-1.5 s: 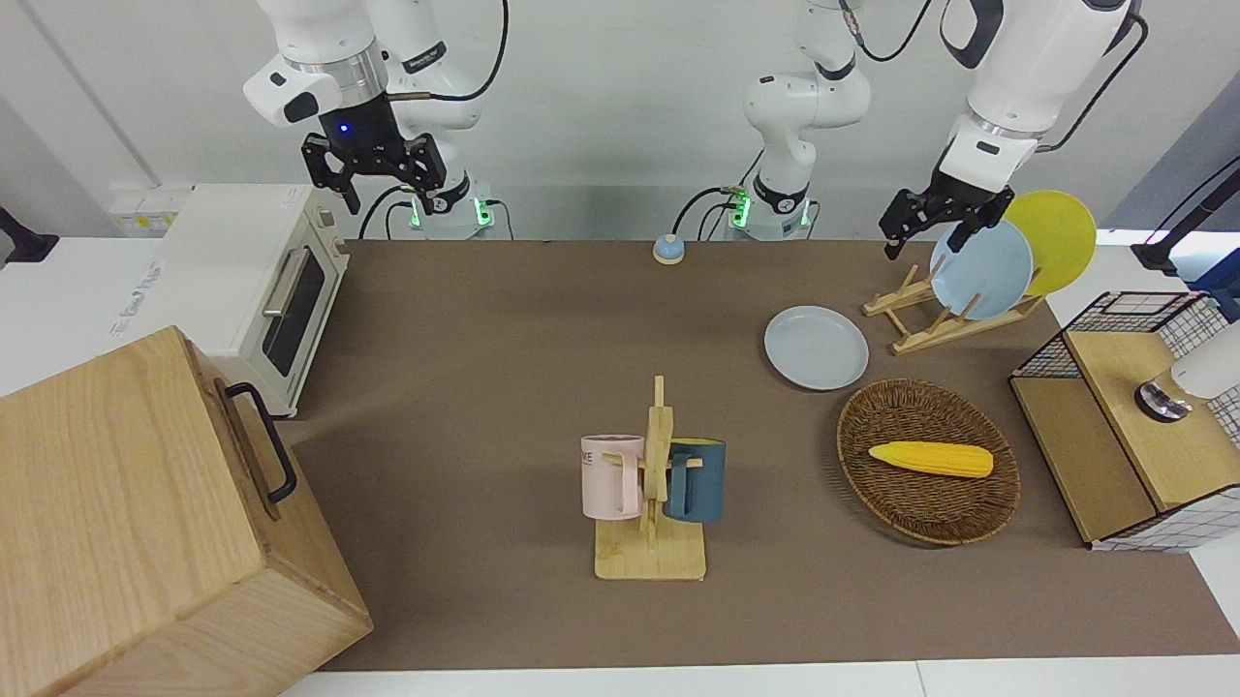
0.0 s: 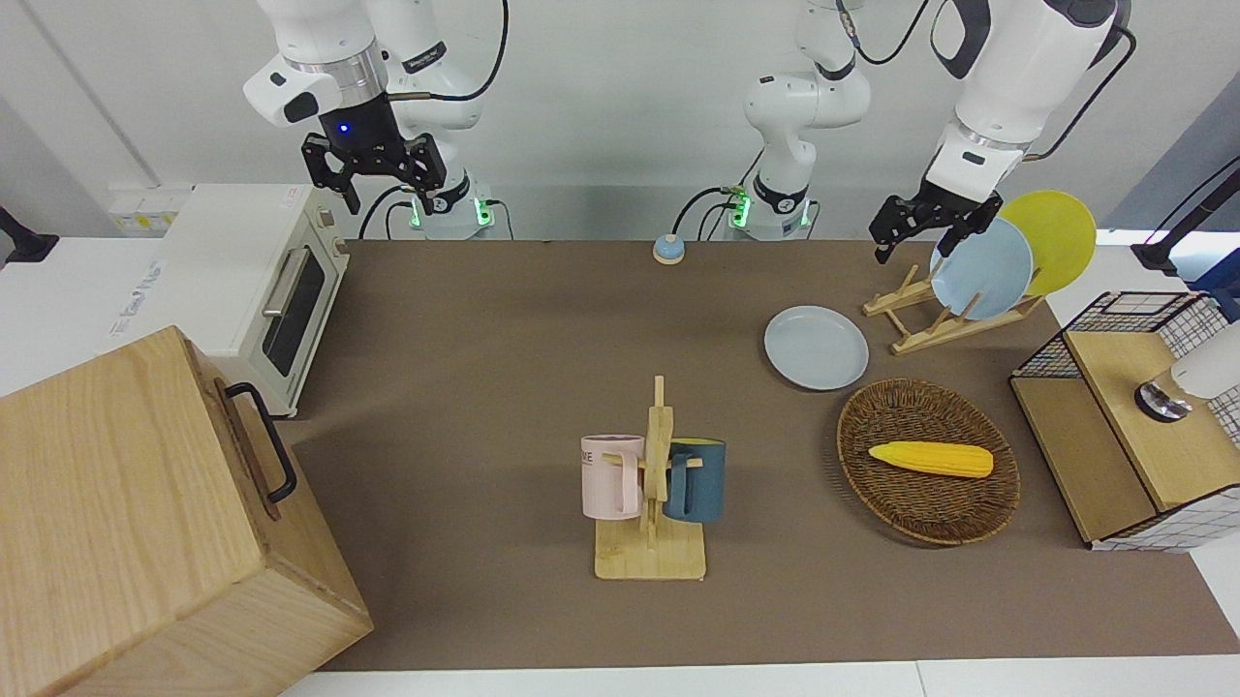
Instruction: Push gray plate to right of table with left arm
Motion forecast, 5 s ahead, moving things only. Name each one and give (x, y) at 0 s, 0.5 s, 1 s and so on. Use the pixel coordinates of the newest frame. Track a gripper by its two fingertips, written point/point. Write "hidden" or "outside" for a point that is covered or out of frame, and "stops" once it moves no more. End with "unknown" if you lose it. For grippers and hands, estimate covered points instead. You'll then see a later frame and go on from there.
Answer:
gray plate: (816, 347) (816, 347) (816, 347) (816, 347) (816, 347) (816, 347) (816, 347) (816, 346) (808, 345) (775, 343) (718, 337)
right gripper: (880, 261)/(942, 256) (873, 275)/(932, 269) (866, 289)/(922, 283) (860, 303)/(912, 297) (852, 315)/(897, 313) (844, 327)/(883, 328) (843, 336)/(870, 338) (851, 340)/(857, 340) (846, 339)/(852, 339) (814, 339)/(820, 339) (757, 332)/(763, 332)

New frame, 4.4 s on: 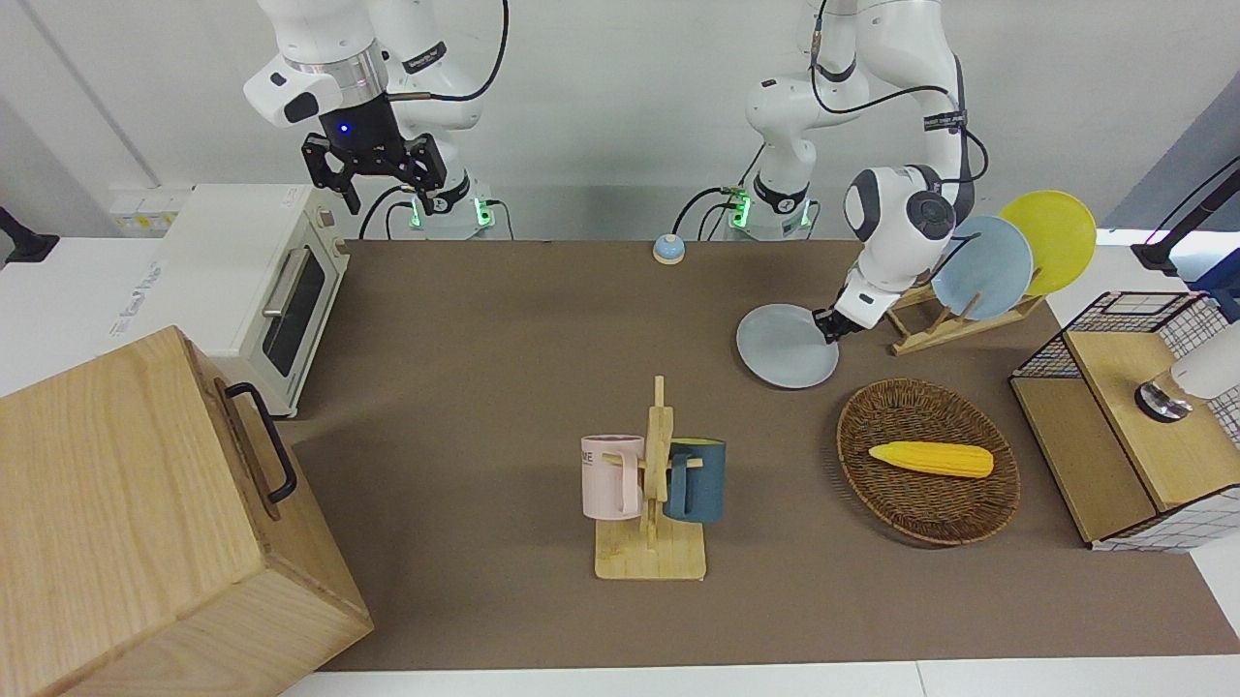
gray plate: (787, 345) (730, 338) (675, 333) (636, 333) (596, 333) (569, 333) stops
right gripper: (825, 341)/(831, 341) (768, 333)/(774, 333) (714, 327)/(719, 327) (675, 327)/(681, 327) (637, 327)/(642, 327) (608, 327)/(614, 327) (593, 328)/(616, 327) (590, 326)/(632, 322) (632, 323)/(672, 316) (704, 321)/(735, 314) (803, 312)/(838, 304)

